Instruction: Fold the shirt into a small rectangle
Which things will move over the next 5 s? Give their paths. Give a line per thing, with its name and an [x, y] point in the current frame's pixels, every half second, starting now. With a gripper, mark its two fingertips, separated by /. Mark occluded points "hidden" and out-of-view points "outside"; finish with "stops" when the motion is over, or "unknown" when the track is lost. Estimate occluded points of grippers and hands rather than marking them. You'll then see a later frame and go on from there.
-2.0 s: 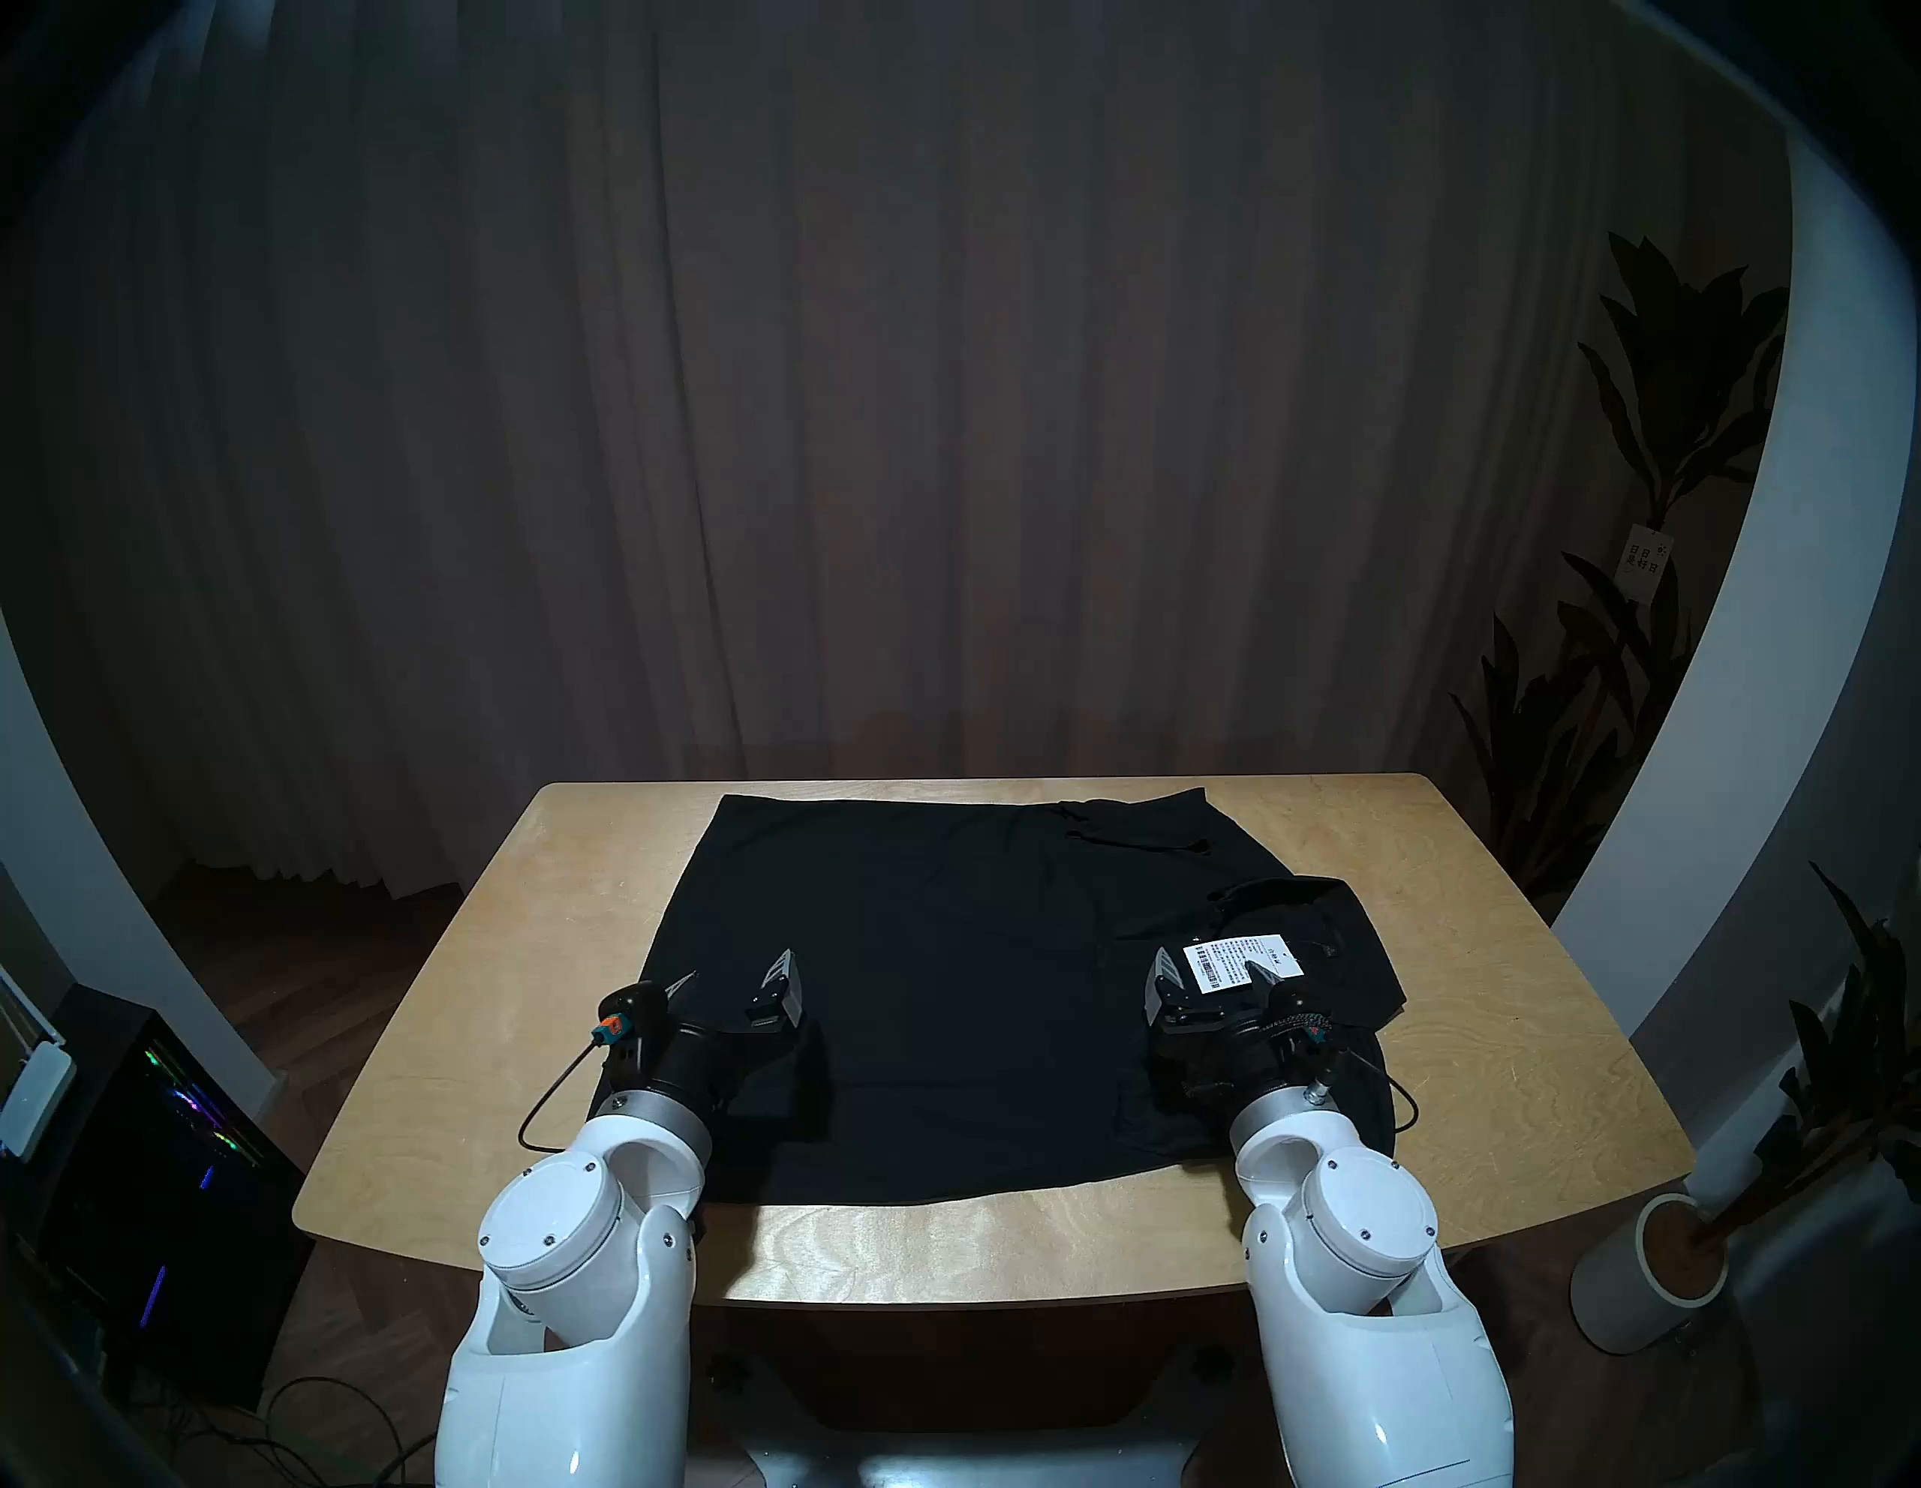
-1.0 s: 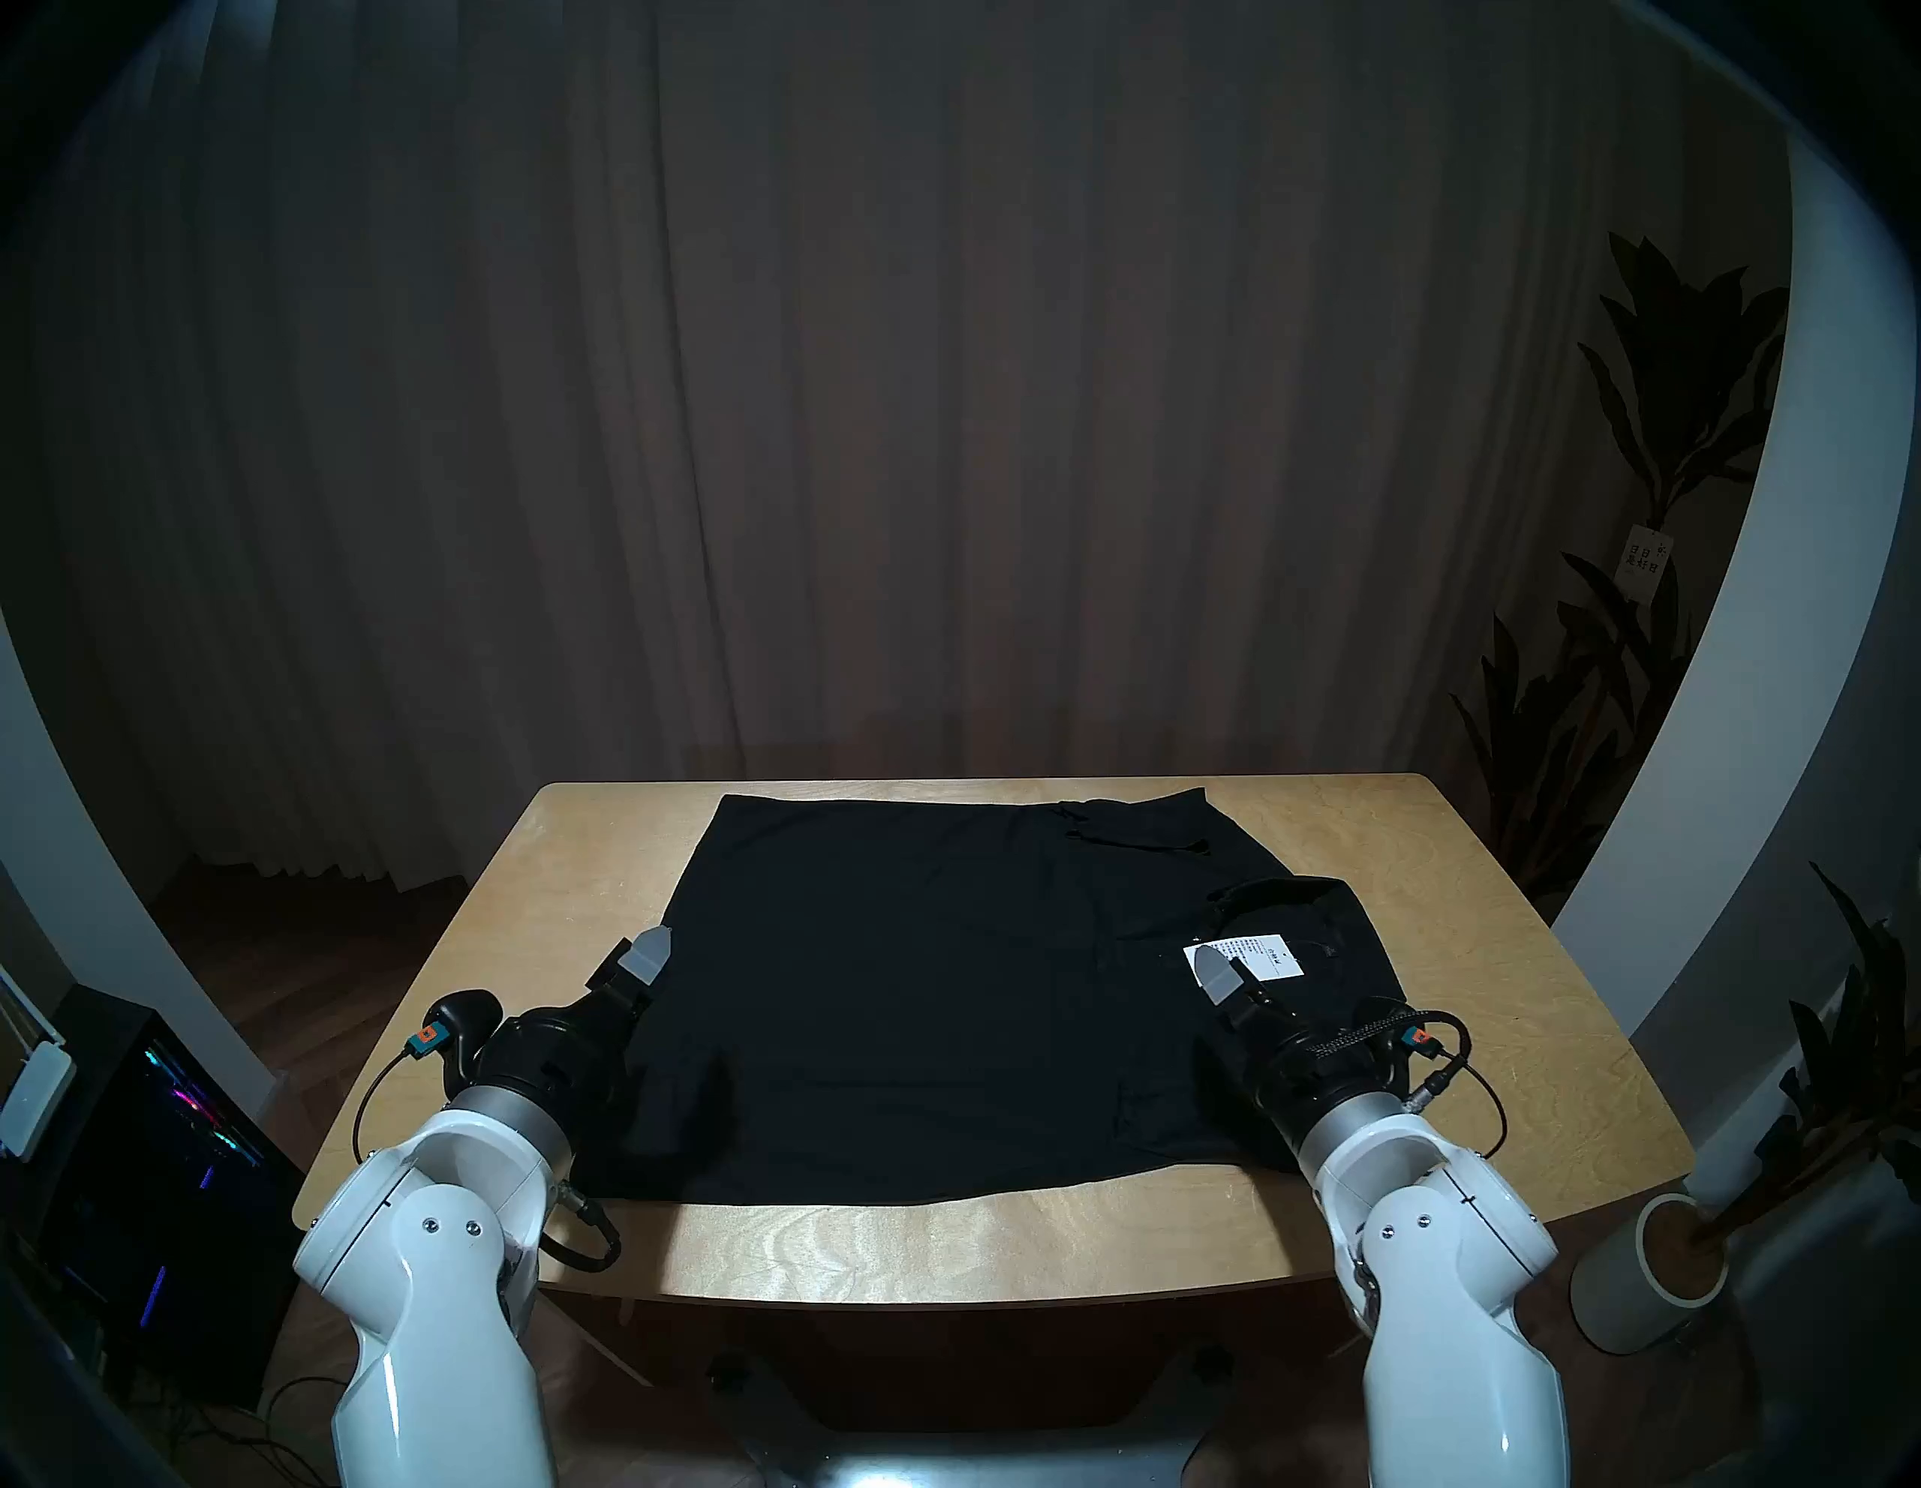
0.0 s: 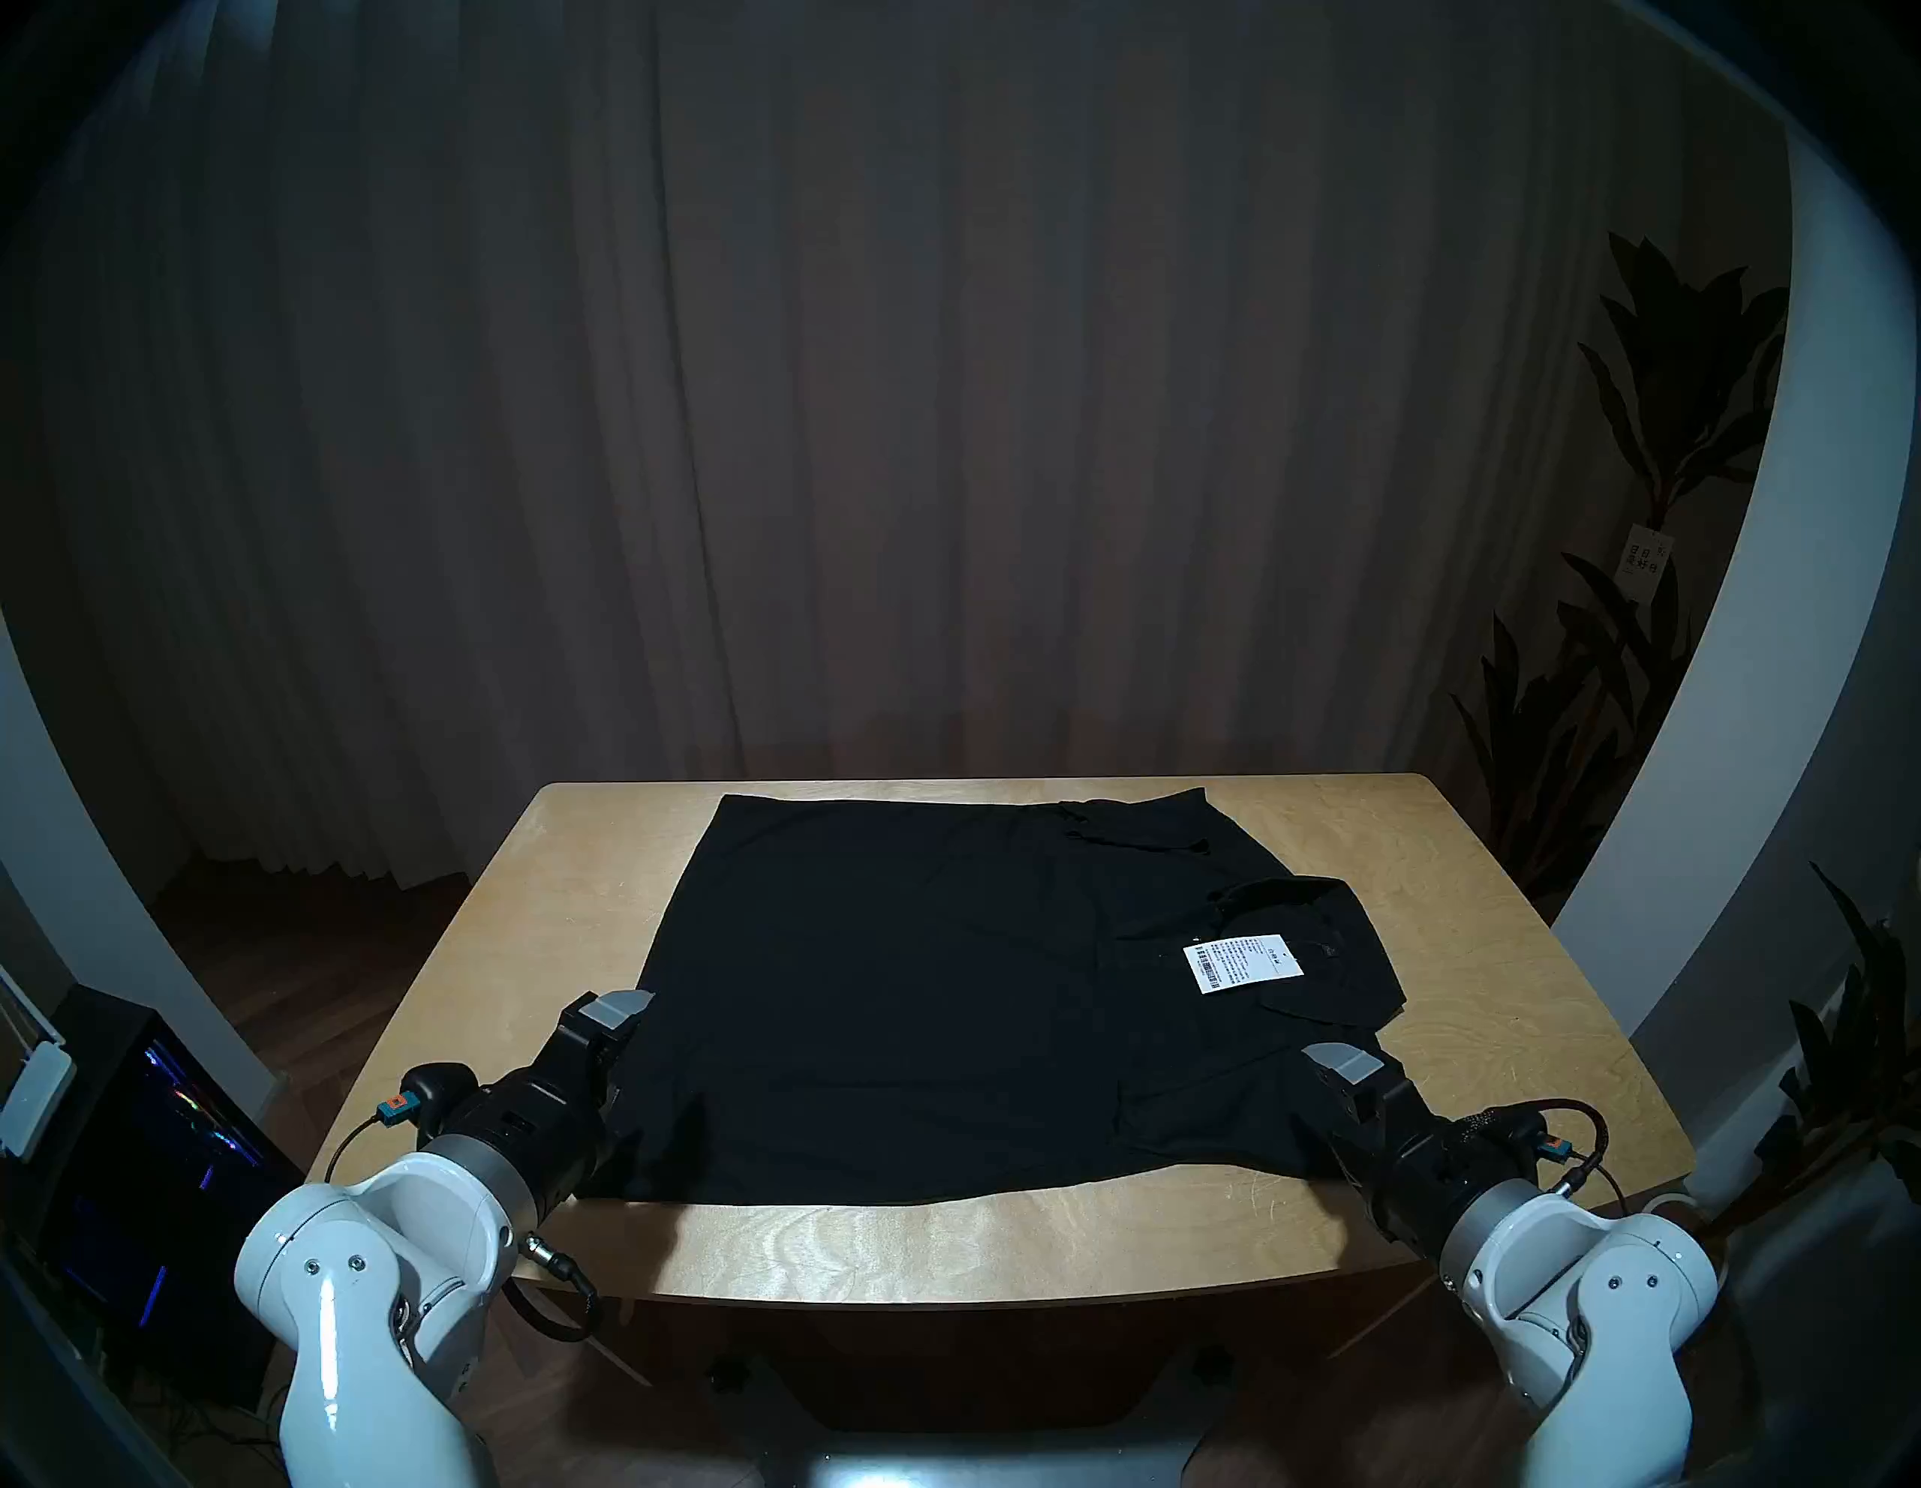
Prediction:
robot's left gripper: [618, 1087]/[649, 1004] [620, 1142]/[643, 1047] [636, 1182]/[658, 1080] [646, 1191]/[661, 1085] [646, 1205]/[660, 1102] [650, 1201]/[668, 1105] [647, 1199]/[667, 1111] [628, 1203]/[656, 1124] [625, 1187]/[655, 1110] [630, 1174]/[663, 1099] [645, 1165]/[678, 1093]
robot's right gripper: [1325, 1132]/[1302, 1052] [1322, 1159]/[1305, 1074] [1336, 1167]/[1325, 1077] [1309, 1174]/[1301, 1082] [1304, 1183]/[1295, 1091] [1294, 1180]/[1284, 1091] [1289, 1184]/[1278, 1093] [1279, 1194]/[1275, 1104] [1301, 1178]/[1302, 1092] [1344, 1144]/[1342, 1064] [1339, 1122]/[1334, 1051]

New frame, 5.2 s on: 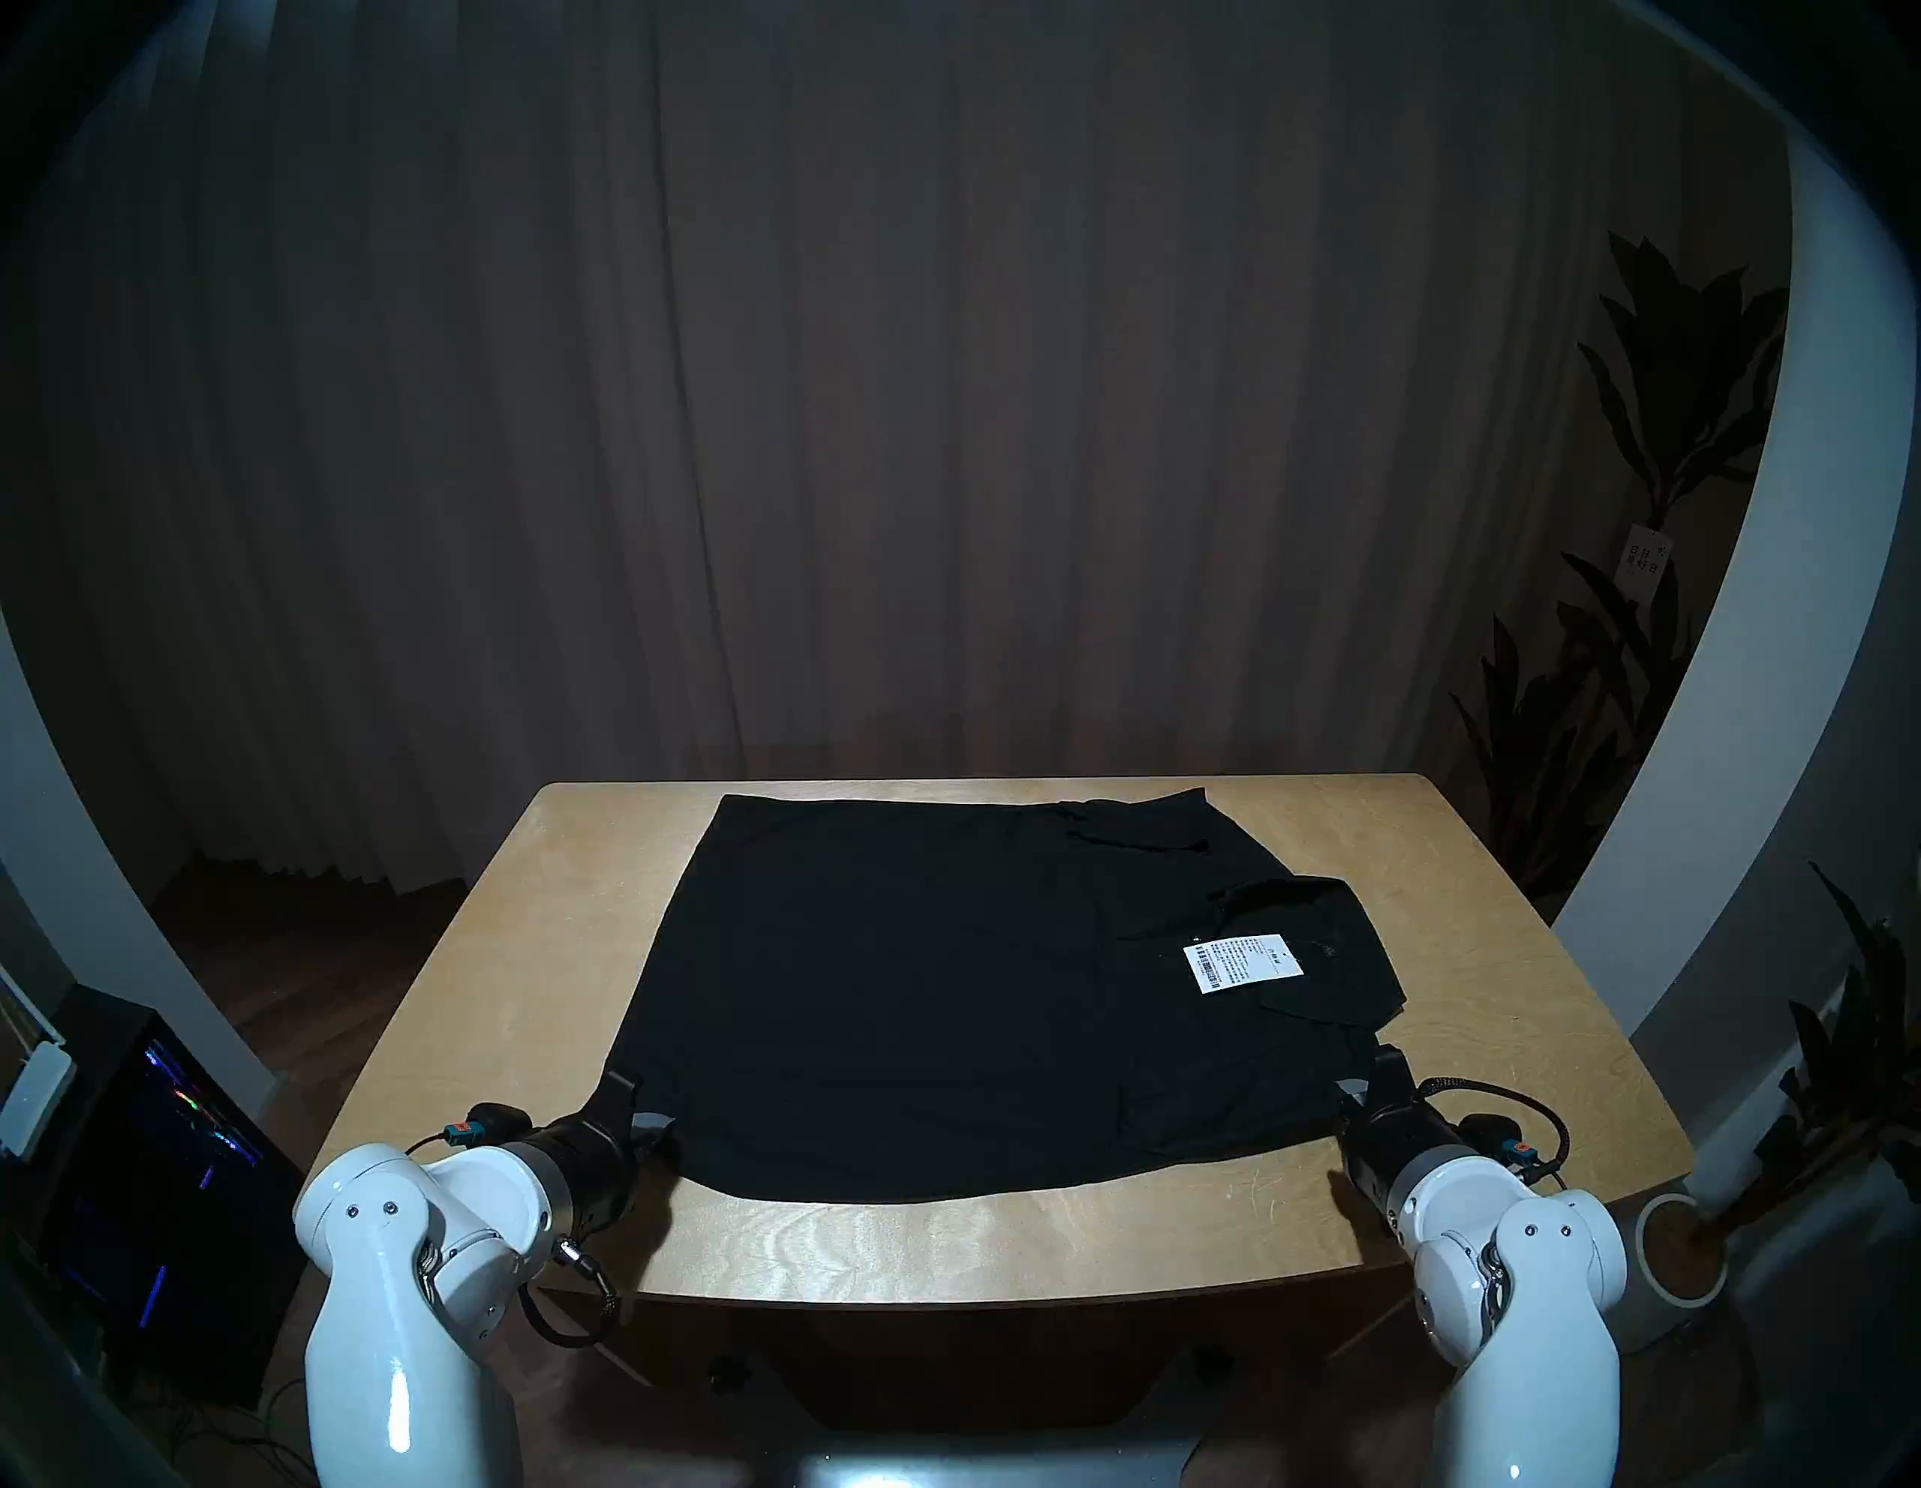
black polo shirt: [985, 999] [990, 985] [997, 955] [997, 934] [993, 921] [985, 910] [981, 901] [983, 894] [985, 890] stops
robot's left gripper: [656, 1155]/[676, 1110] [645, 1125]/[646, 1122] [653, 1073]/[655, 1070] [660, 1001]/[662, 999] [655, 957]/[657, 955] [667, 921]/[669, 919] [658, 886]/[660, 884] [668, 865]/[670, 863] [685, 833]/[687, 831] [709, 813]/[710, 812] [718, 802]/[720, 801]
robot's right gripper: [1337, 1122]/[1331, 1054] [1345, 1083]/[1345, 1080] [1370, 1049]/[1370, 1047] [1368, 965]/[1368, 962] [1327, 925]/[1326, 923] [1304, 878]/[1304, 876] [1286, 847]/[1285, 845] [1277, 853]/[1276, 851] [1285, 843]/[1283, 841] [1290, 829]/[1289, 827] [1291, 821]/[1290, 820]

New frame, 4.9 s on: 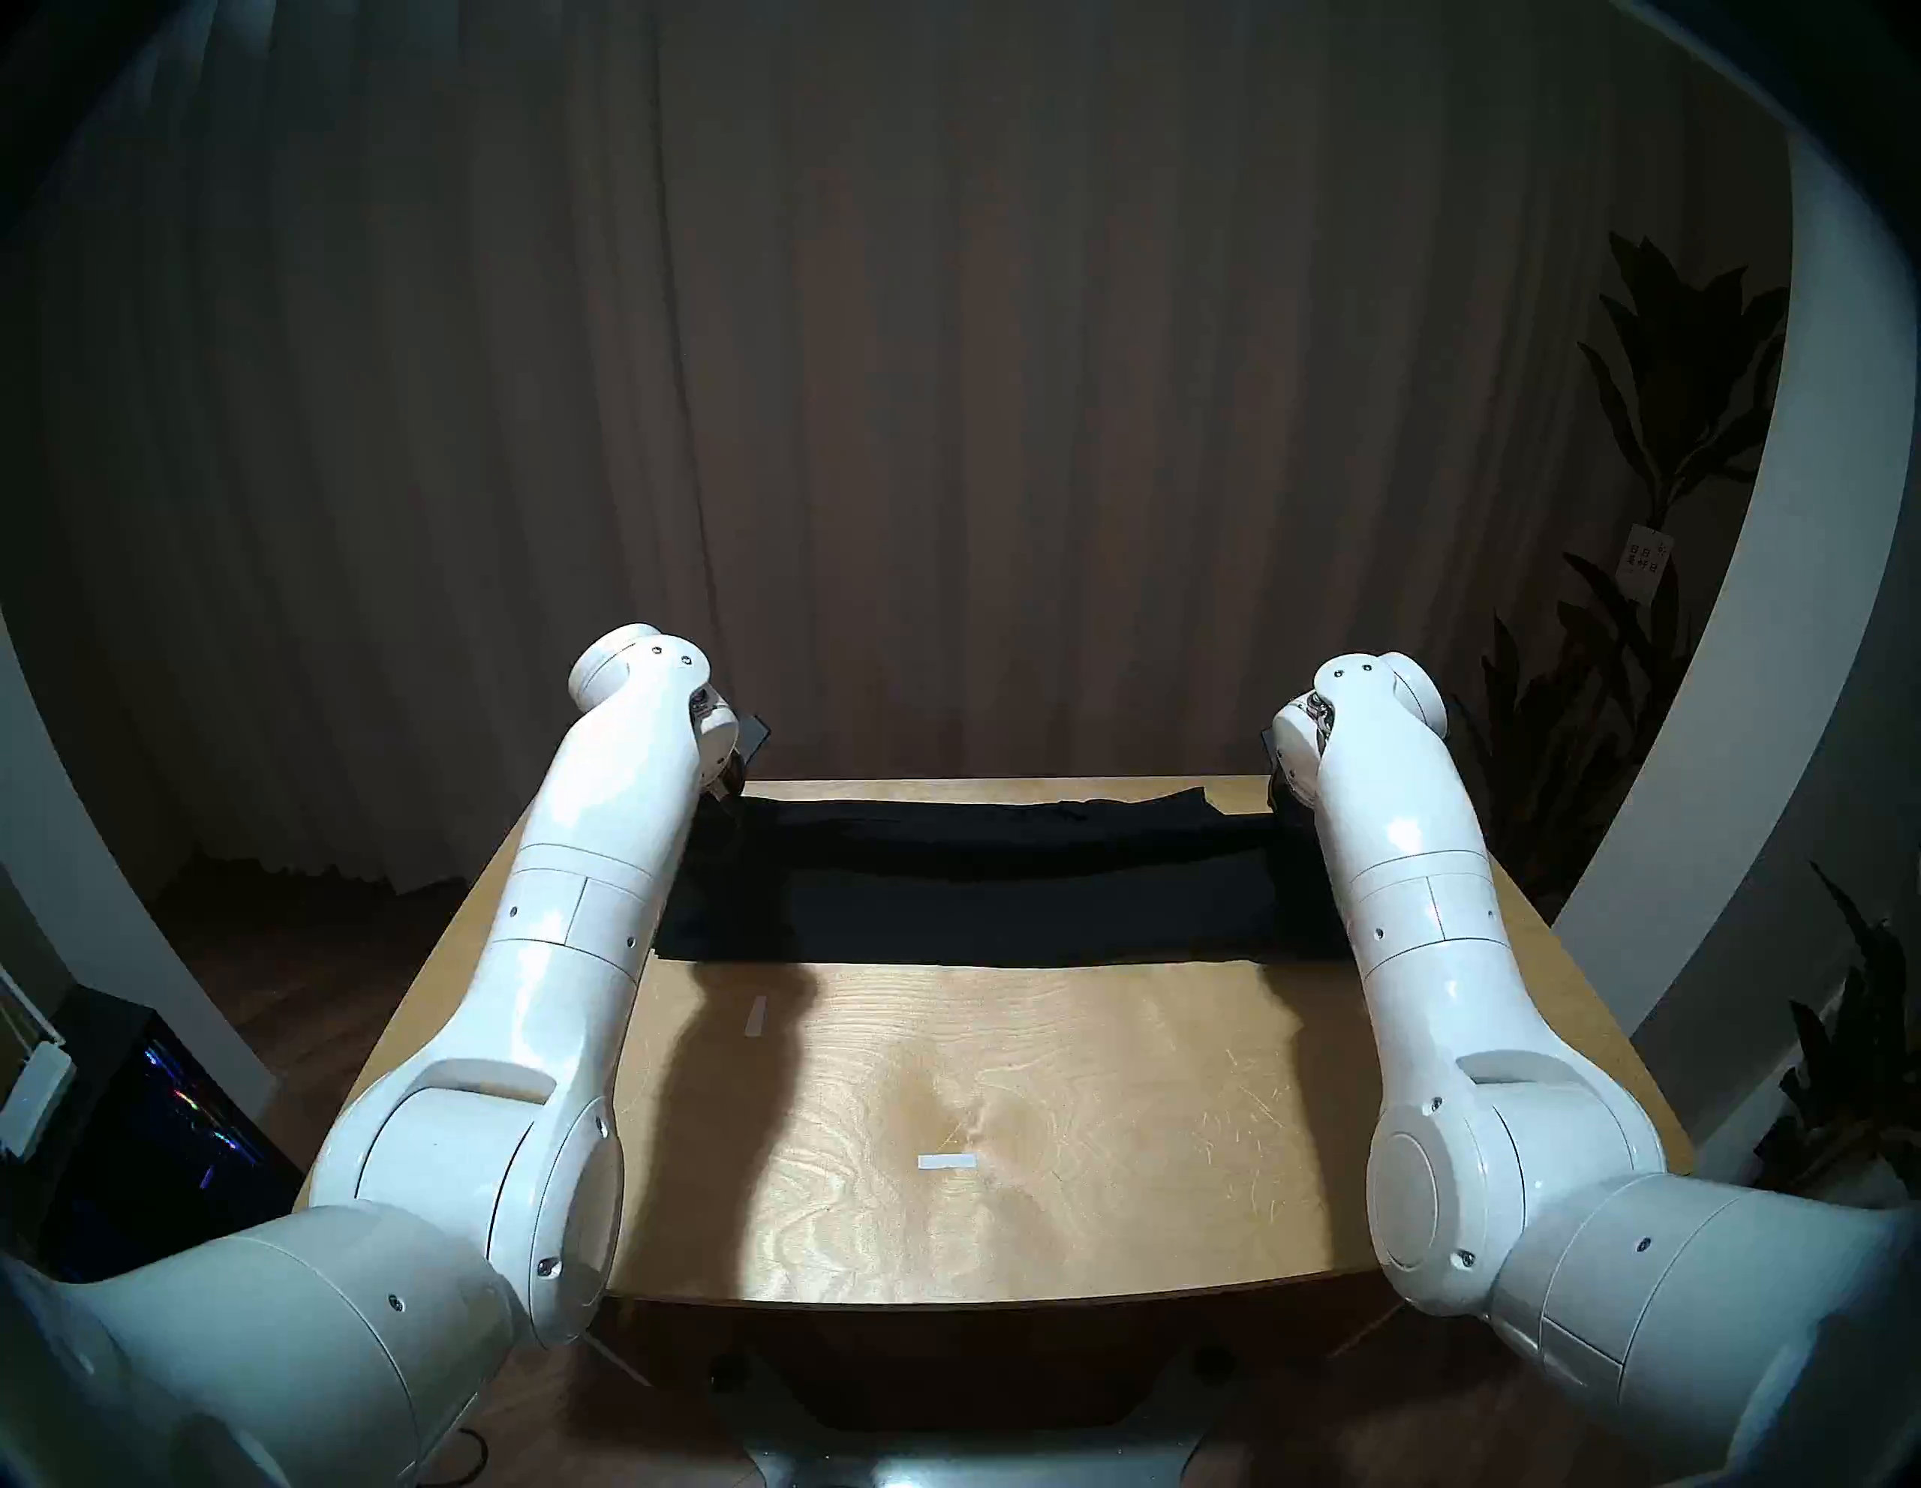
robot's left gripper: [717, 804]/[719, 802] [733, 788]/[735, 786] [732, 801]/[734, 799] [716, 788]/[718, 786] [722, 779]/[723, 777] [710, 787]/[758, 733] [692, 757]/[738, 702] [665, 789]/[705, 731] [633, 796]/[666, 735] [648, 803]/[683, 744] [658, 807]/[696, 751]
robot's right gripper: [1292, 822]/[1291, 820] [1276, 808]/[1275, 805] [1249, 808]/[1249, 806] [1240, 808]/[1240, 805] [1246, 777]/[1246, 775] [1250, 769]/[1249, 767] [1264, 763]/[1247, 704] [1283, 706]/[1263, 638] [1294, 662]/[1264, 599] [1251, 718]/[1211, 663] [1233, 745]/[1191, 693]

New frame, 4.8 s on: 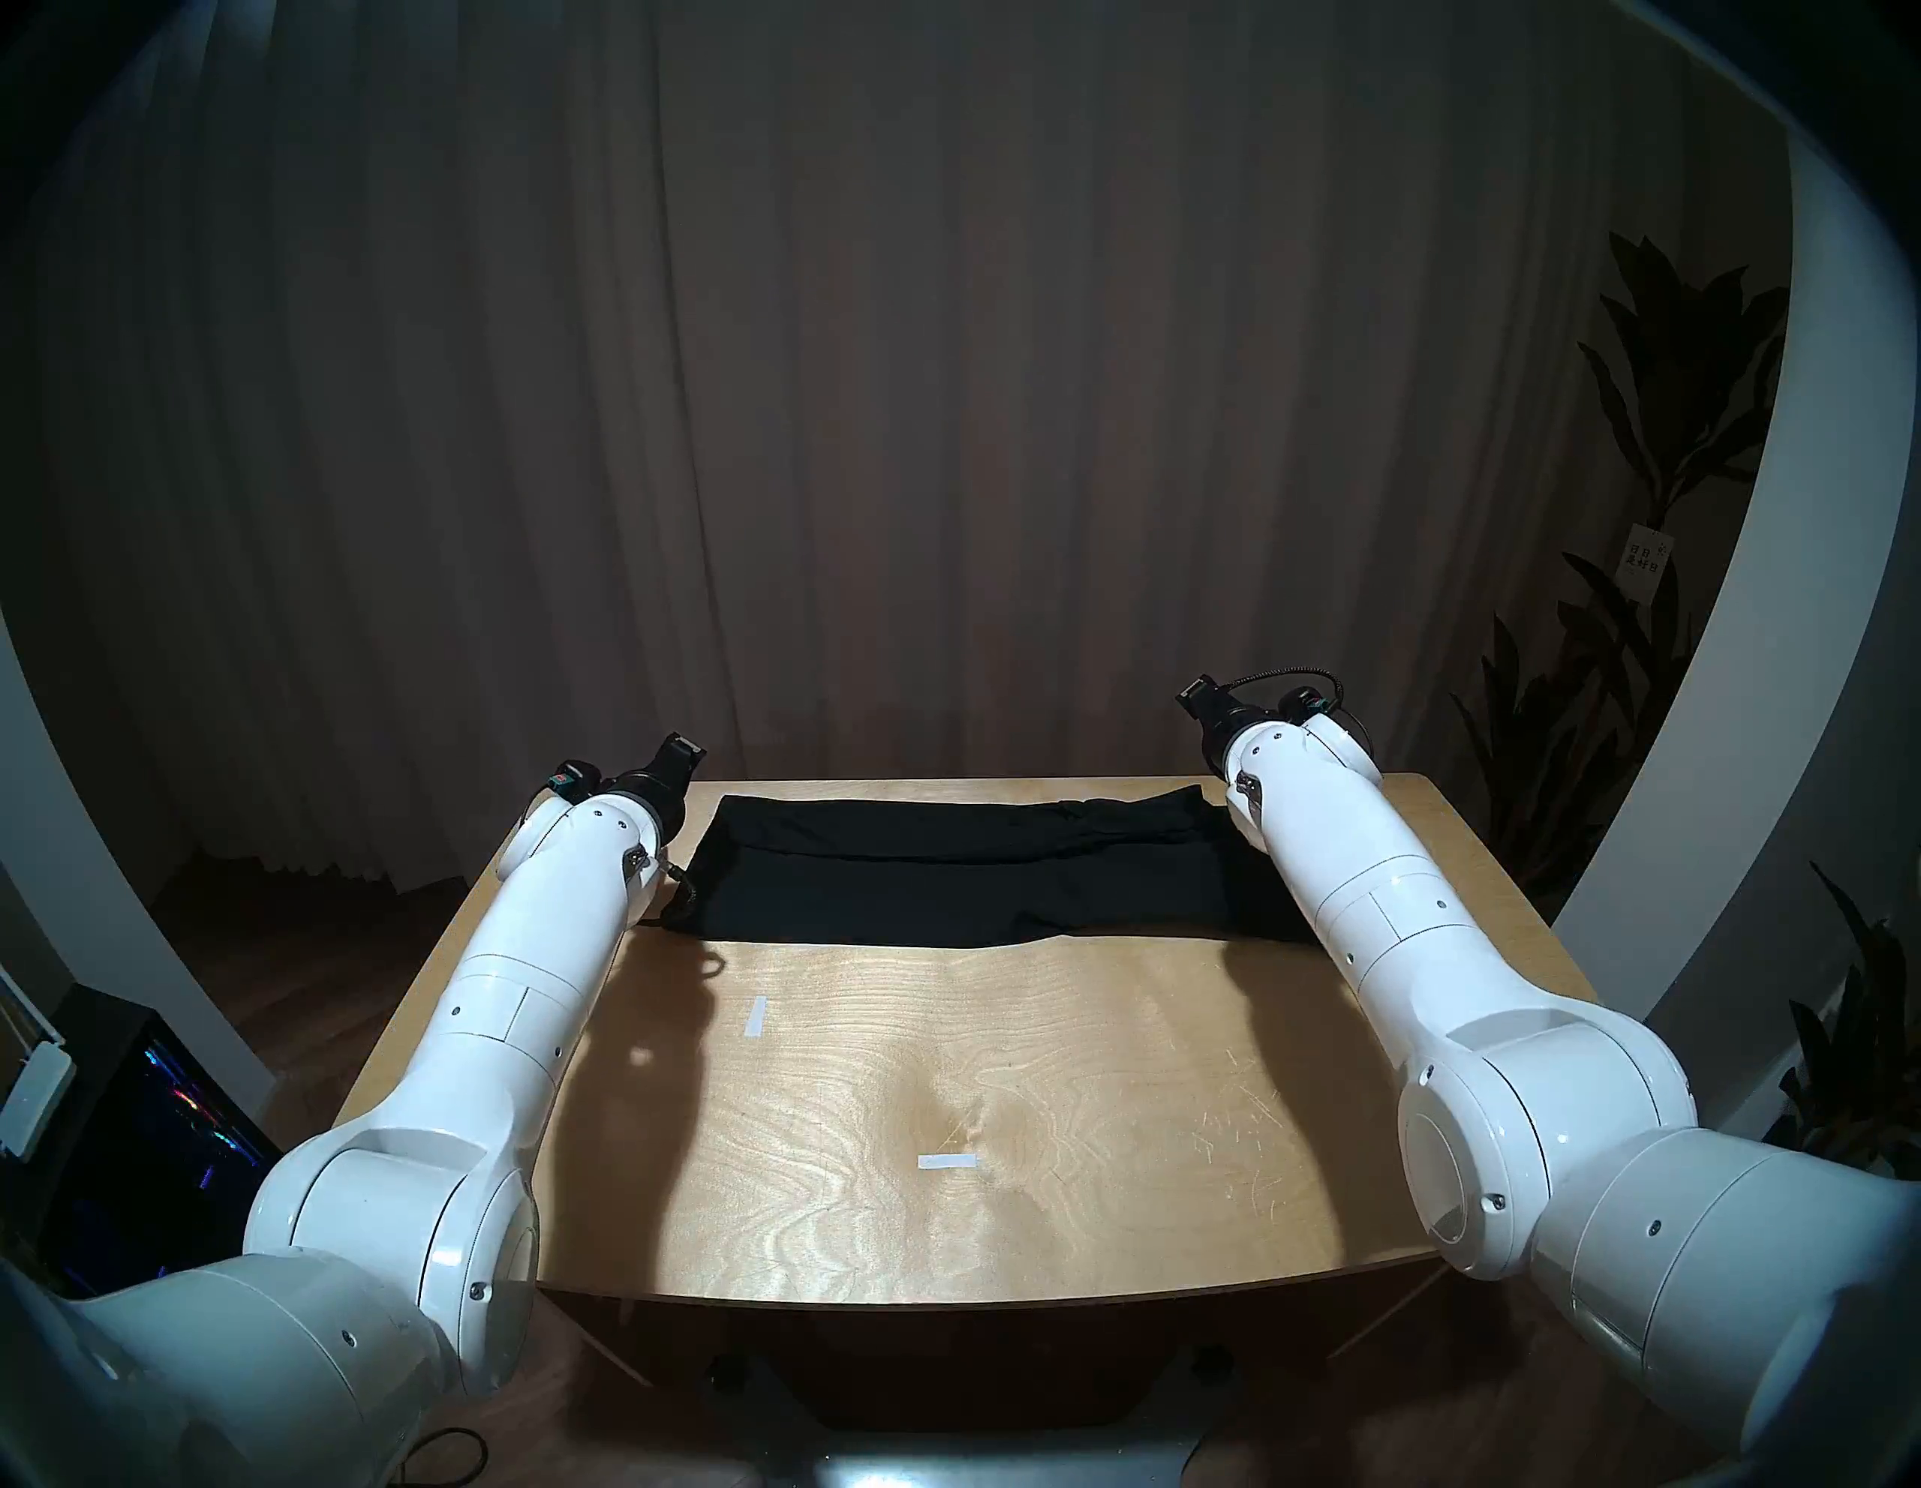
robot's left gripper: [655, 808]/[691, 752] [664, 802]/[703, 747] [659, 818]/[700, 766] [647, 832]/[689, 781] [639, 840]/[683, 790] [639, 832]/[685, 784] [649, 821]/[695, 775] [666, 798]/[714, 753] [680, 783]/[728, 740] [669, 780]/[718, 736] [647, 815]/[698, 766]
robot's right gripper: [1235, 747]/[1194, 695] [1232, 741]/[1189, 690] [1224, 760]/[1180, 711] [1217, 773]/[1174, 725] [1221, 780]/[1181, 731] [1234, 795]/[1197, 745] [1278, 821]/[1245, 767] [1313, 874]/[1284, 817] [1343, 911]/[1326, 846] [1345, 939]/[1341, 863] [1298, 956]/[1288, 878]

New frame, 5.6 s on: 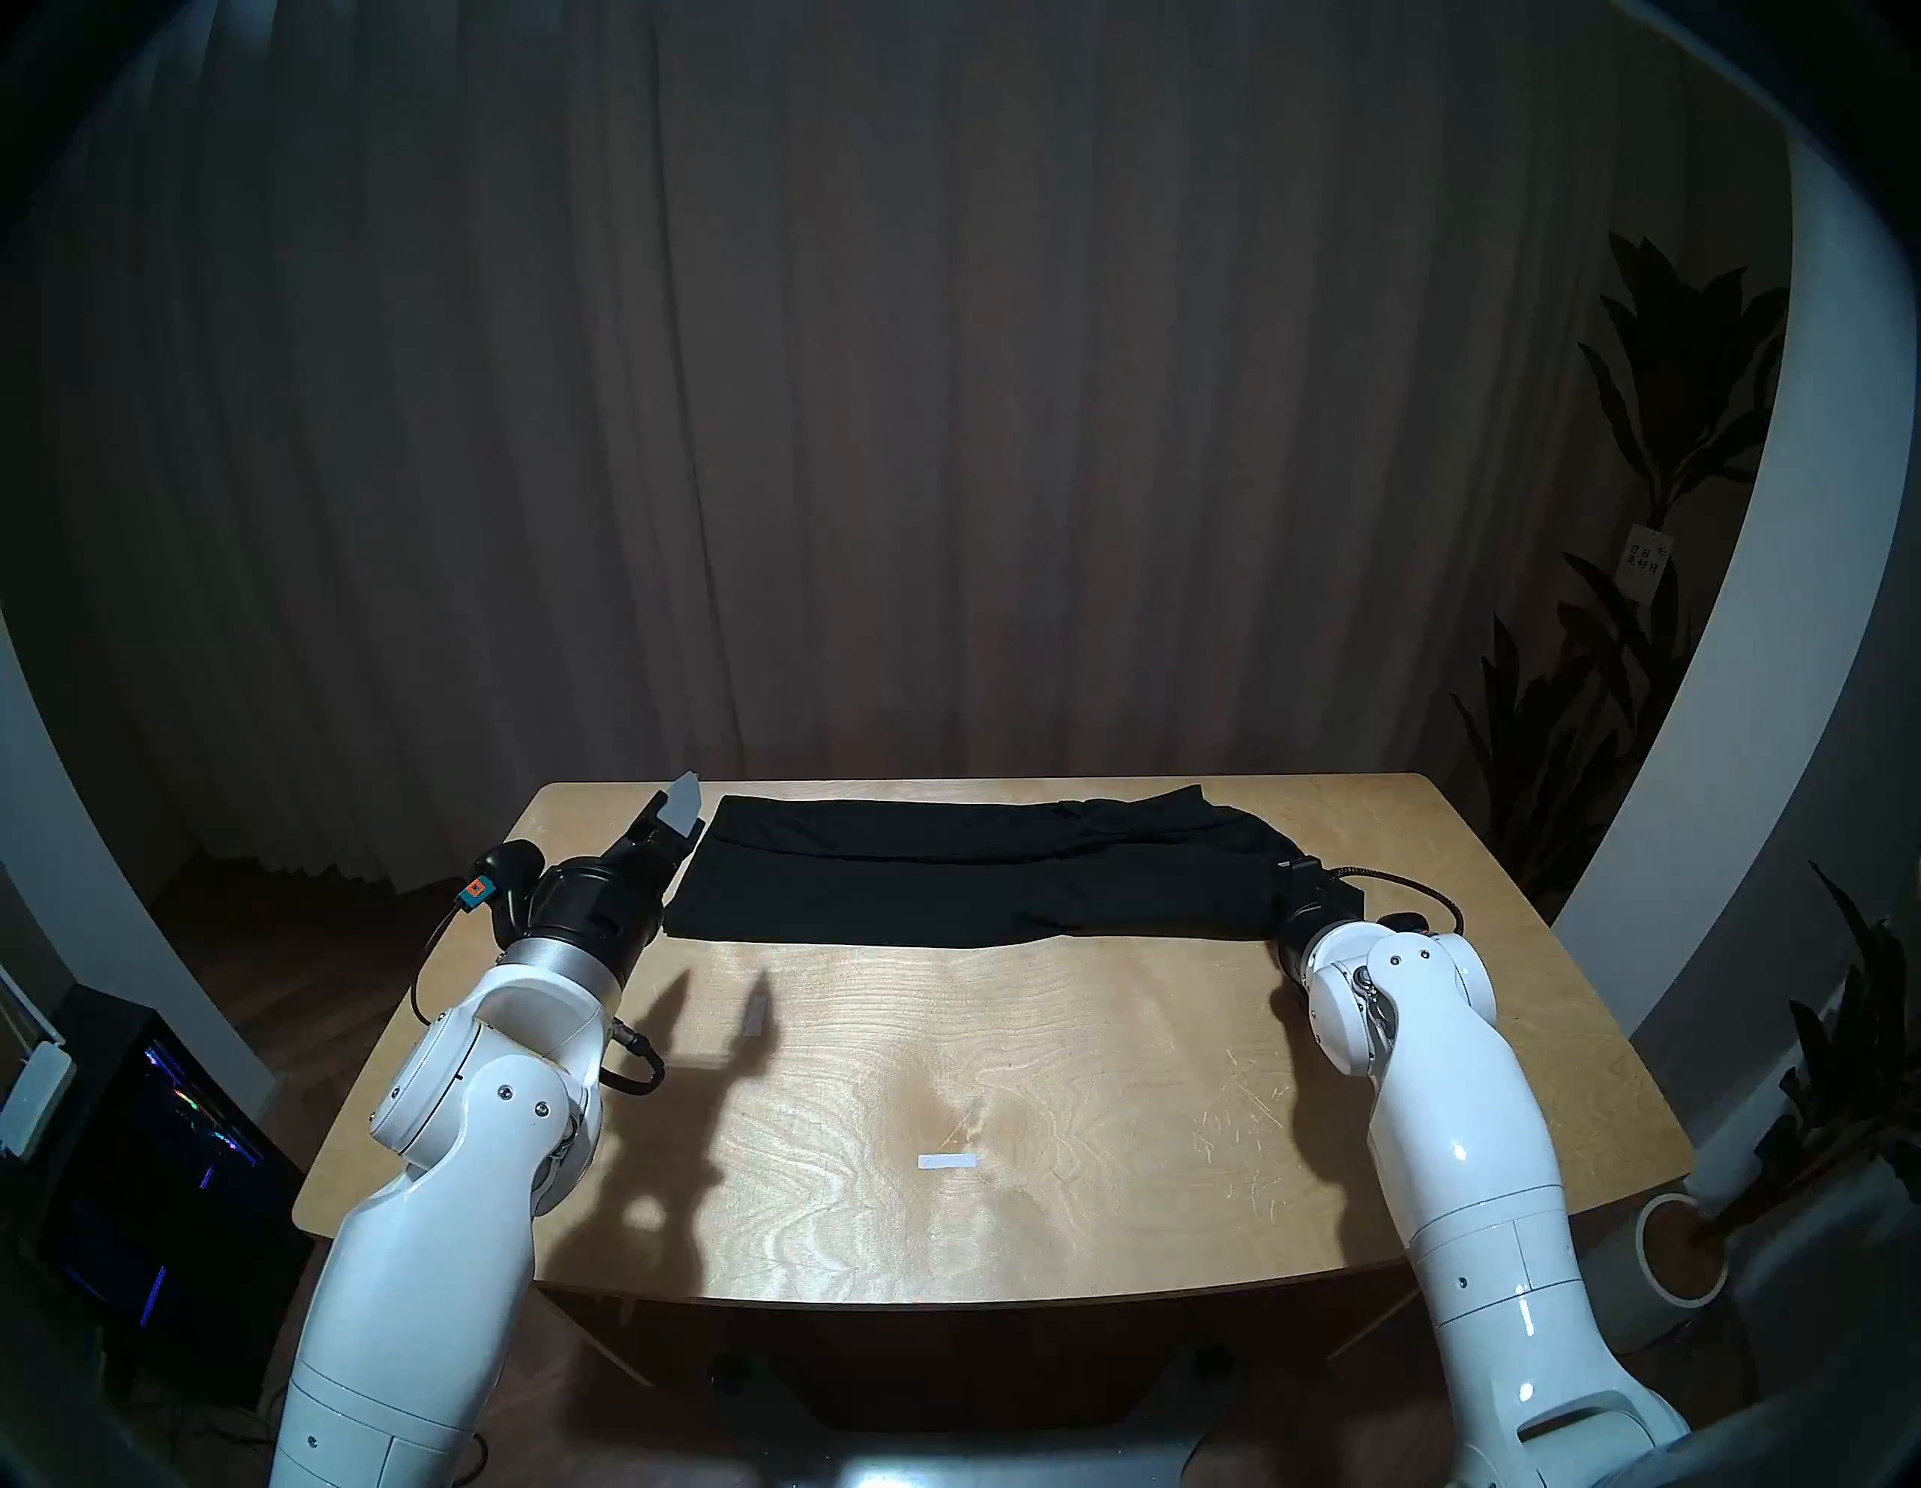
black polo shirt: [1003, 870] [1001, 870] [1000, 870] [992, 868] [988, 867] [967, 864] [936, 861] [902, 861] [885, 860] [870, 858] [857, 857]
robot's left gripper: [636, 834]/[691, 782] [634, 835]/[689, 781] [633, 835]/[690, 781] [632, 838]/[690, 783] [636, 837]/[693, 782] [625, 841]/[680, 783] [578, 868]/[629, 805] [517, 903]/[563, 833] [476, 934]/[517, 860] [436, 958]/[474, 881] [404, 967]/[440, 887]
robot's right gripper: [1291, 954]/[1277, 878] [1283, 935]/[1268, 862] [1272, 906]/[1258, 839] [1254, 887]/[1238, 830] [1244, 867]/[1236, 845] [1204, 813]/[1202, 808] [1120, 765]/[1117, 761] [1008, 740]/[1004, 737] [932, 758]/[928, 756] [854, 762]/[849, 760] [791, 774]/[786, 772]

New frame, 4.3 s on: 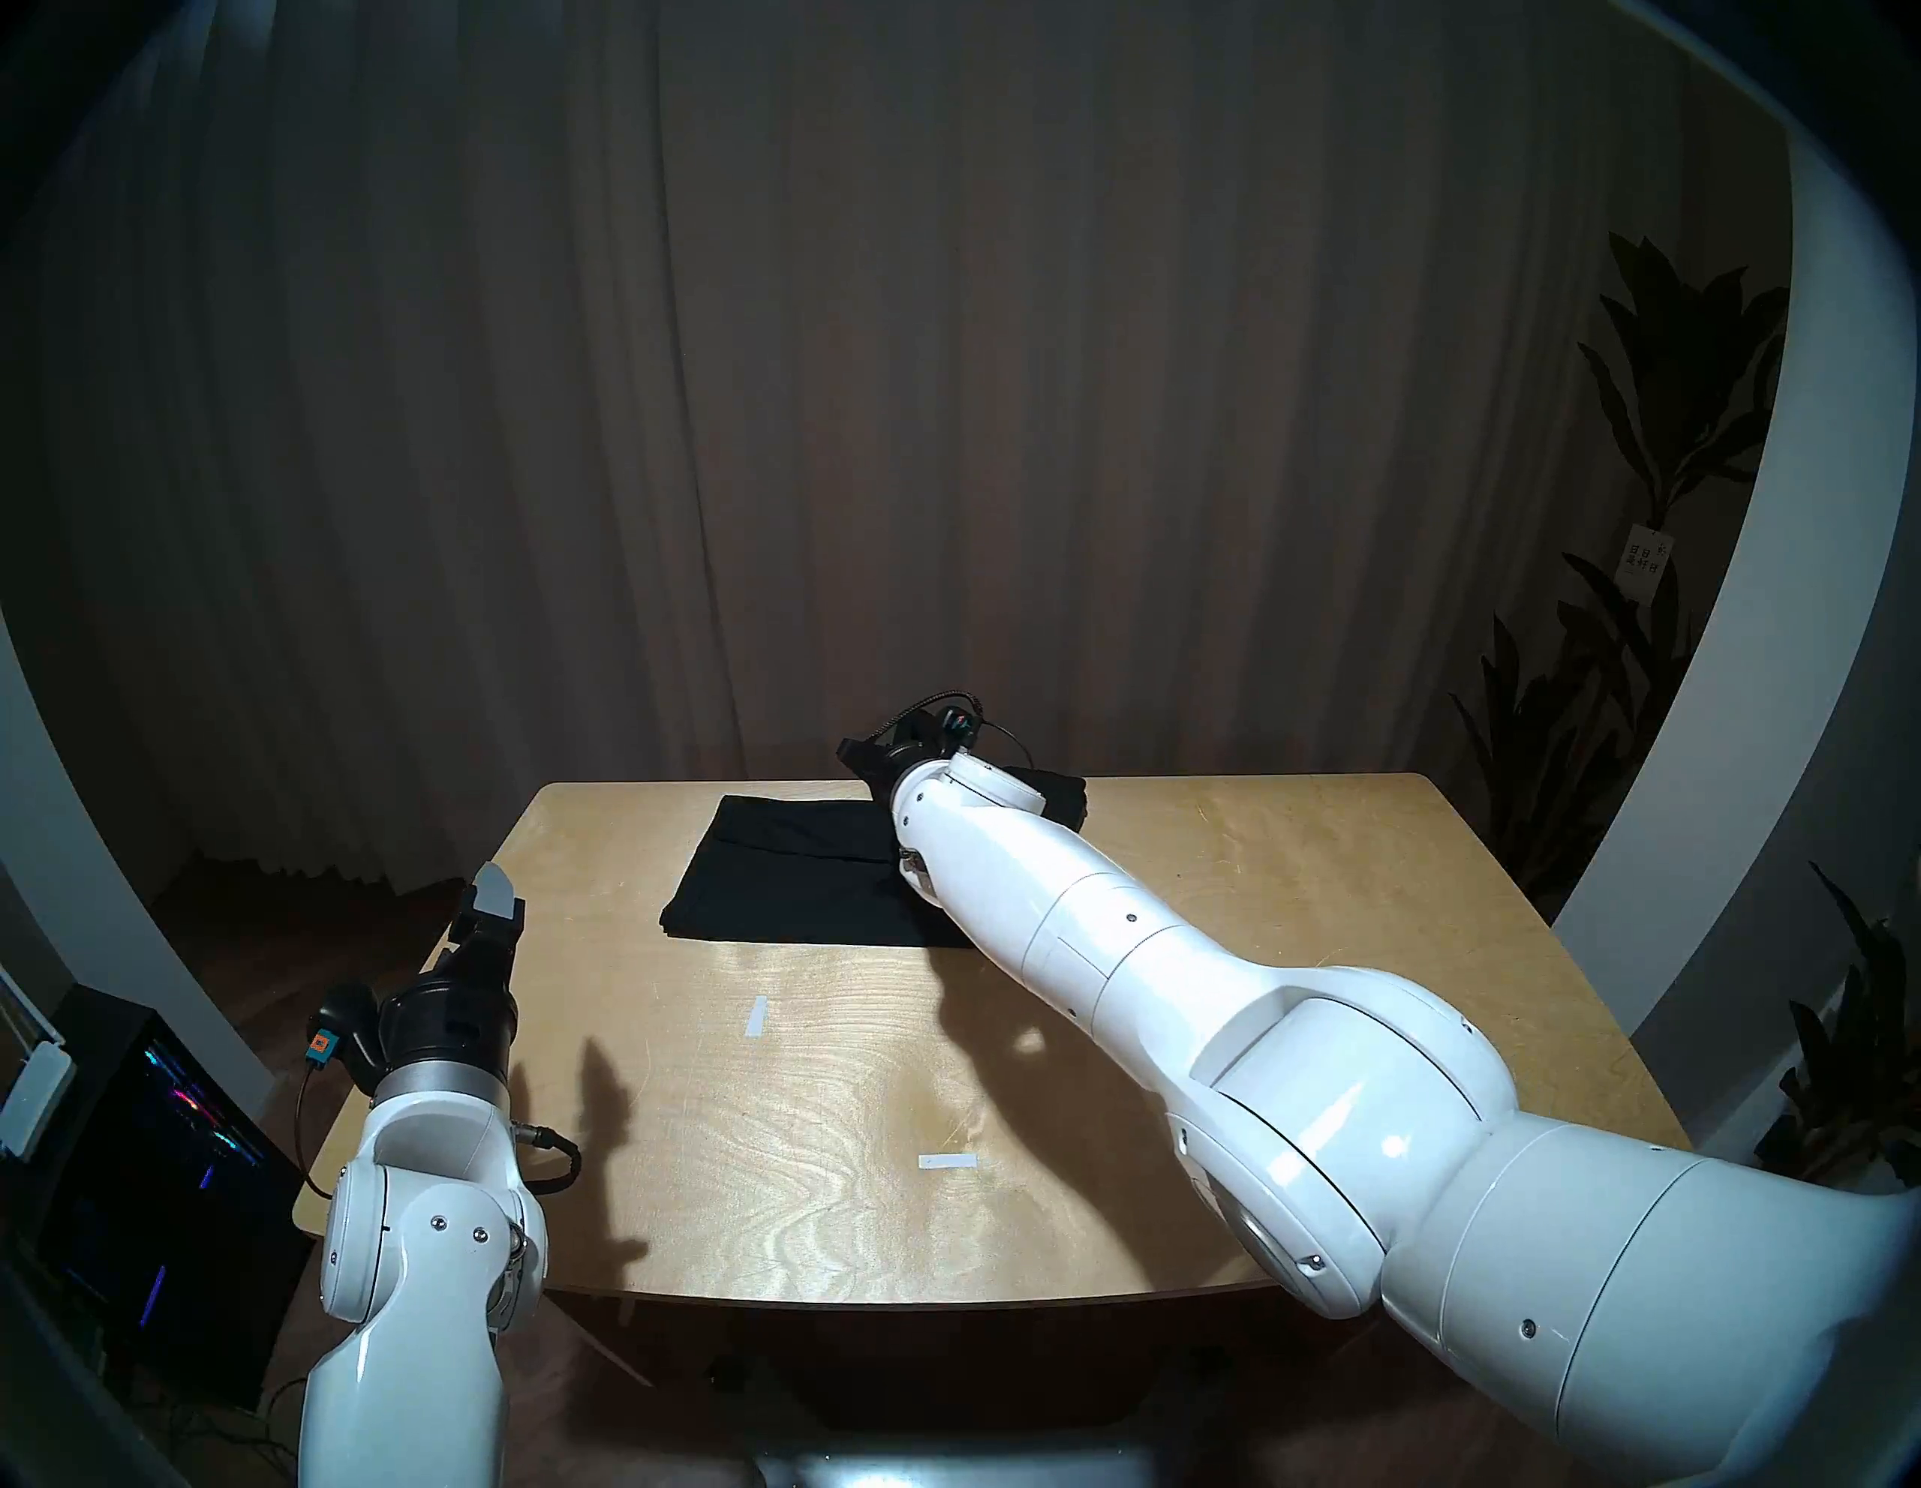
black polo shirt: [876, 858] [861, 858] [849, 855] [844, 861] [837, 865] stops
robot's left gripper: [452, 949]/[491, 872] [417, 964]/[454, 885] [382, 979]/[415, 897] [356, 1011]/[387, 927] [340, 1029]/[369, 943] [322, 1050]/[348, 963] [316, 1046]/[340, 958] [346, 947]/[385, 865] [465, 824]/[527, 760] [574, 801]/[652, 758] [640, 782]/[723, 755]
robot's right gripper: [882, 758]/[878, 756] [816, 774]/[811, 772] [771, 776]/[766, 774] [742, 802]/[736, 800] [726, 821]/[721, 820] [736, 840]/[661, 831] [713, 833]/[631, 825] [731, 721]/[651, 701] [955, 671]/[886, 651] [1077, 664]/[1010, 645] [1122, 676]/[1055, 660]

